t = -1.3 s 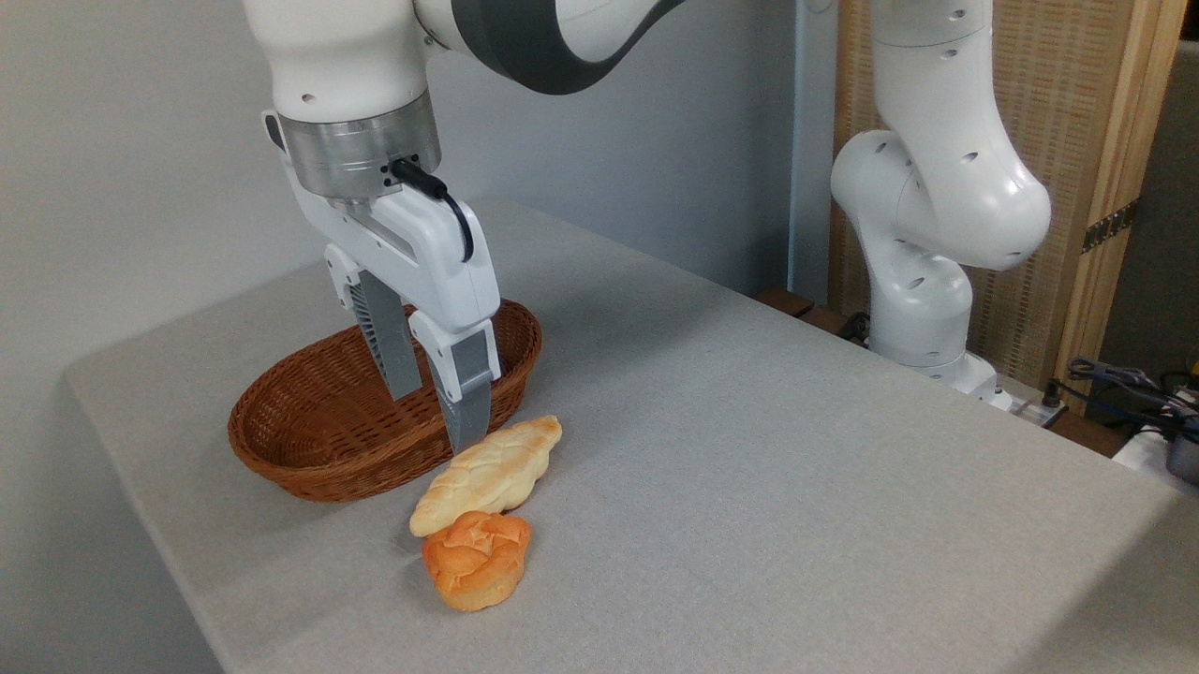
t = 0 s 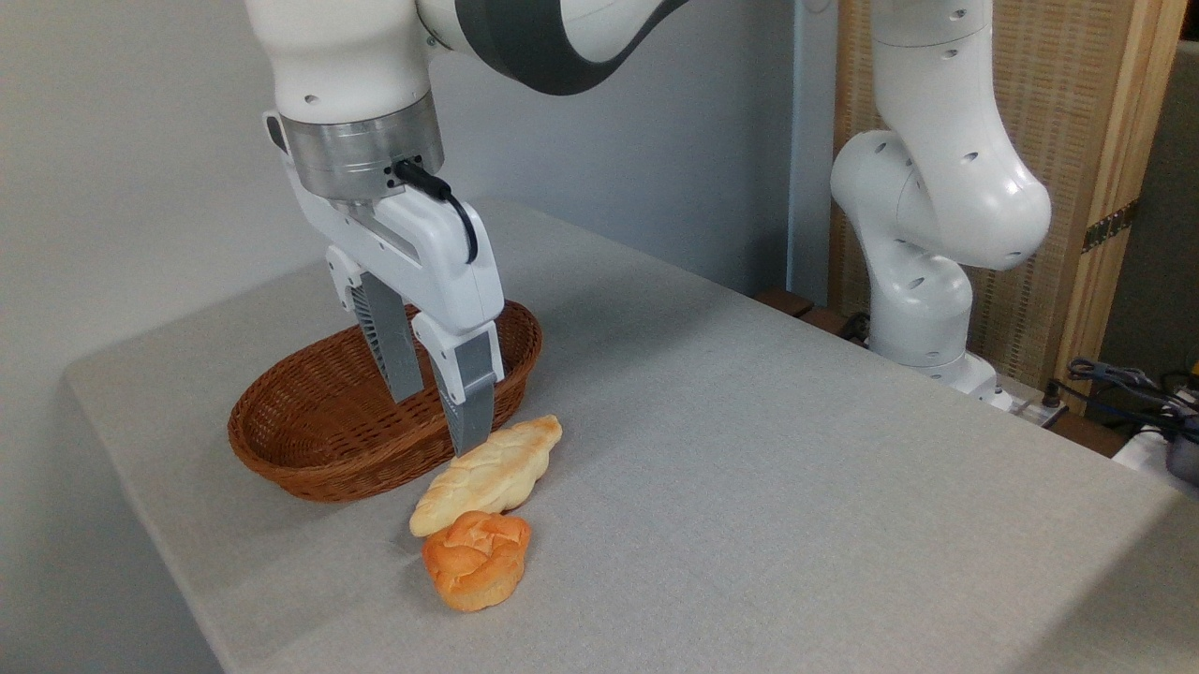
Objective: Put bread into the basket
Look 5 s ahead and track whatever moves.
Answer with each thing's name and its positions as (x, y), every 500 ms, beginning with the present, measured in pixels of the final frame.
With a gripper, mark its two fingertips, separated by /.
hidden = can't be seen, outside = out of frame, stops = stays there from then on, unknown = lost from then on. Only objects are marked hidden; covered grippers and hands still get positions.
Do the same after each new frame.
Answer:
round orange bread roll: (476, 560) (476, 560) (476, 560) (476, 560) (474, 558) (471, 552) (476, 560) (453, 547) (375, 438) (335, 363) (357, 410)
robot gripper: (472, 449)/(408, 397) (517, 532)/(448, 474) (498, 575)/(435, 517) (498, 589)/(439, 532) (503, 596)/(442, 538) (499, 591)/(438, 536) (485, 578)/(452, 547) (461, 560)/(423, 526) (384, 451)/(348, 416) (341, 373)/(315, 343) (342, 391)/(312, 355)

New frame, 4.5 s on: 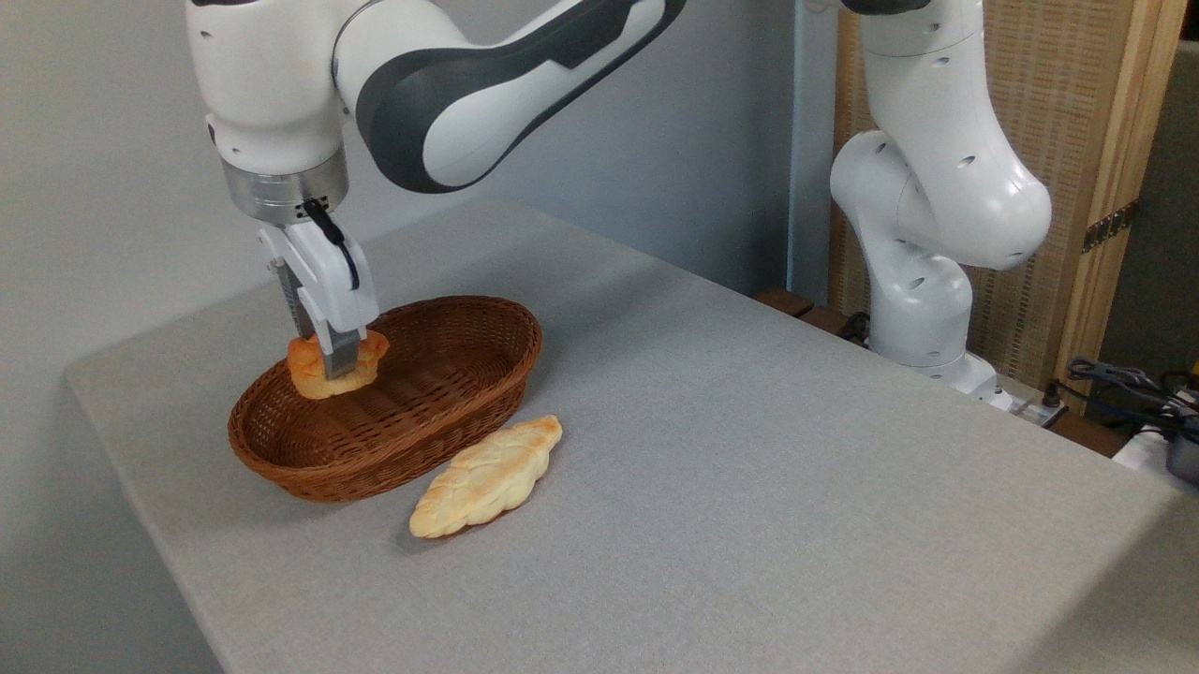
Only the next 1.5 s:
round orange bread roll: (335, 363) (357, 410) (365, 431) (365, 433)
robot gripper: (341, 373)/(315, 343) (342, 391)/(312, 355) (353, 418)/(311, 372) (406, 447)/(349, 394)

